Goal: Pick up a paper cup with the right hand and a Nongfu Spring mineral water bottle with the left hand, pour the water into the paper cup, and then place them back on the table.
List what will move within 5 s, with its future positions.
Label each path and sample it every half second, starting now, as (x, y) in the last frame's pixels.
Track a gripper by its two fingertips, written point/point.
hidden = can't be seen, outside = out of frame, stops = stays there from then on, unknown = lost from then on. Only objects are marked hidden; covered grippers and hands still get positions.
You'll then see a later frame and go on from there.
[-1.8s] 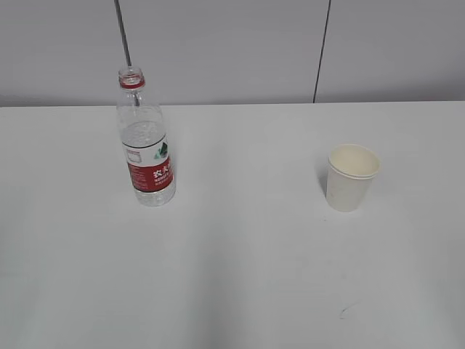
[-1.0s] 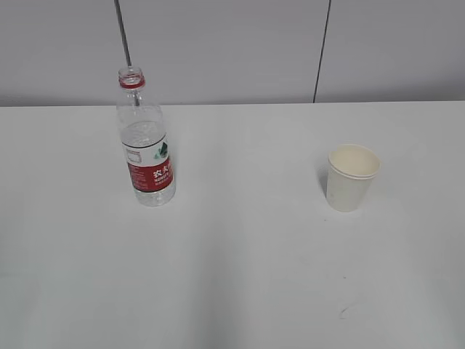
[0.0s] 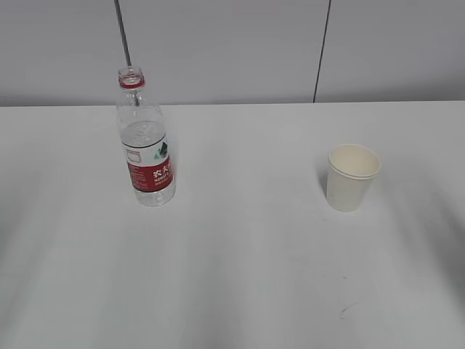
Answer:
robot's left gripper: outside outside outside outside outside outside outside outside outside (32, 126)/(71, 137) (84, 159)/(119, 169)
robot's right gripper: outside (403, 171)/(446, 159) (370, 215)/(405, 206) (375, 215)/(411, 207) (365, 212)/(400, 202) (346, 203)/(380, 194) (334, 184)/(366, 175) (329, 176)/(361, 168) stops

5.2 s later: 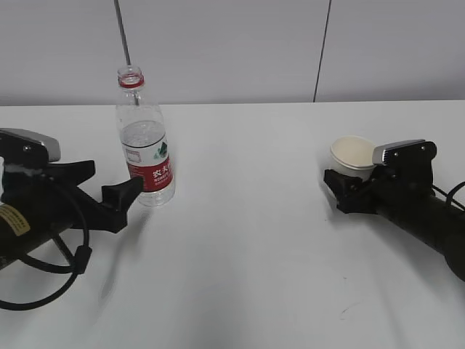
clear water bottle with red label: (145, 141) (147, 141) (148, 142) (149, 142) (150, 142) (149, 139) (147, 135) (141, 130) (136, 126) (132, 128) (128, 125)
white paper cup: (351, 169) (351, 169) (351, 169) (347, 172) (328, 180) (286, 178) (247, 179) (224, 182) stops
robot's left gripper: (102, 171)/(134, 183) (135, 155)/(164, 165) (152, 152)/(174, 160) (154, 153)/(173, 160) (155, 153)/(173, 159) (155, 150)/(172, 158) (148, 141)/(166, 153) (137, 126)/(154, 143) (133, 115)/(147, 136) (130, 117)/(140, 139) (124, 106)/(133, 129)
robot's right gripper: (330, 176)/(360, 168) (330, 176)/(359, 168) (330, 176)/(359, 168) (326, 178)/(354, 169) (307, 189)/(330, 176) (264, 187)/(284, 170) (229, 190)/(246, 171) (208, 196)/(223, 174) stops

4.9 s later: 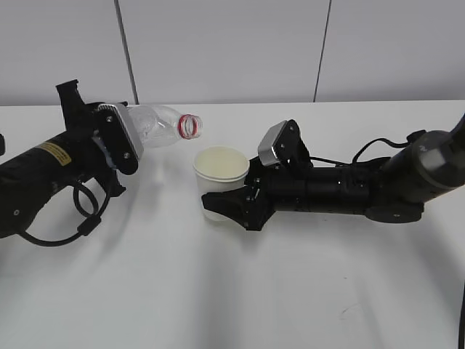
clear water bottle with red label: (129, 126) (127, 122) (129, 119) (130, 115) (130, 113) (131, 112) (131, 110) (132, 110) (132, 107) stops
robot's left gripper: (125, 109)/(135, 131) (122, 103)/(130, 125) (123, 98)/(129, 121) (122, 92)/(128, 115) (122, 92)/(128, 114) (121, 87)/(127, 110) (121, 85)/(127, 108) stops

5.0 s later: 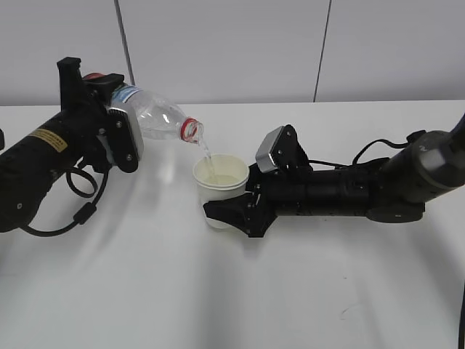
clear water bottle with red label: (132, 106) (132, 105) (132, 104) (133, 103) (121, 99) (108, 95) (106, 95) (111, 103) (115, 107) stops
white paper cup: (221, 191) (222, 188) (223, 185) (224, 182) (230, 170) (237, 158) (263, 144) (296, 135) (311, 135) stops
robot's left gripper: (121, 82)/(127, 105) (121, 82)/(128, 105) (124, 83)/(131, 106) (123, 86)/(138, 107) (109, 95)/(131, 108) (110, 111)/(133, 112) (110, 112)/(133, 113) (111, 114)/(133, 114) (118, 123)/(140, 125) stops
robot's right gripper: (208, 207)/(222, 183) (208, 207)/(222, 183) (208, 205)/(222, 182) (209, 196)/(225, 175) (212, 182)/(230, 164) (218, 167)/(239, 153) (245, 148)/(270, 141) (278, 139)/(305, 134) (293, 146)/(320, 142) (290, 148)/(320, 143) (290, 151)/(321, 146)

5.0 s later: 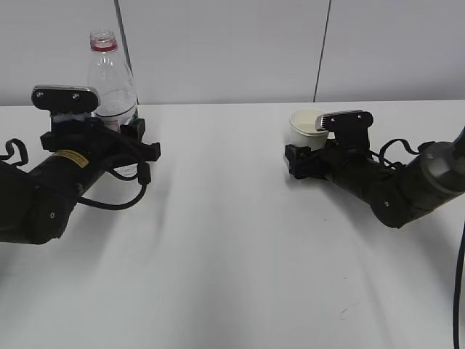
clear water bottle with red label: (116, 108) (116, 108) (108, 105) (111, 113) (114, 121) stops
robot's left gripper: (119, 123)/(140, 125) (118, 123)/(140, 125) (110, 120)/(131, 123) (115, 127)/(136, 129) (117, 133)/(137, 135) (111, 136)/(143, 139) (95, 130)/(130, 134) (77, 150)/(114, 153) (72, 221)/(110, 224) (10, 247)/(56, 254) outside/(27, 257)
robot's right gripper: (290, 151)/(321, 146) (294, 157)/(324, 152) (308, 154)/(339, 149) (319, 140)/(352, 135) (319, 141)/(352, 135) (319, 141)/(352, 136) (322, 145)/(356, 137) (352, 161)/(389, 153) (409, 218)/(457, 215) (421, 255)/outside (413, 245)/outside

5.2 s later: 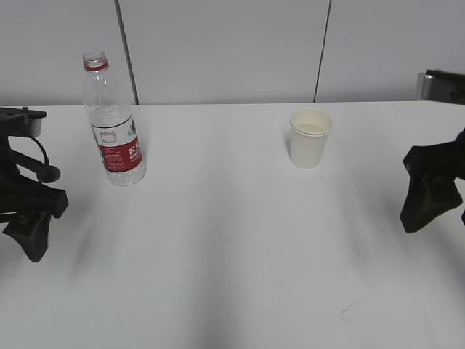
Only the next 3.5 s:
robot's left gripper: outside/(25, 251) outside outside outside stops
robot's right gripper: (411, 218)/(464, 221) (440, 208)/outside outside outside outside stops

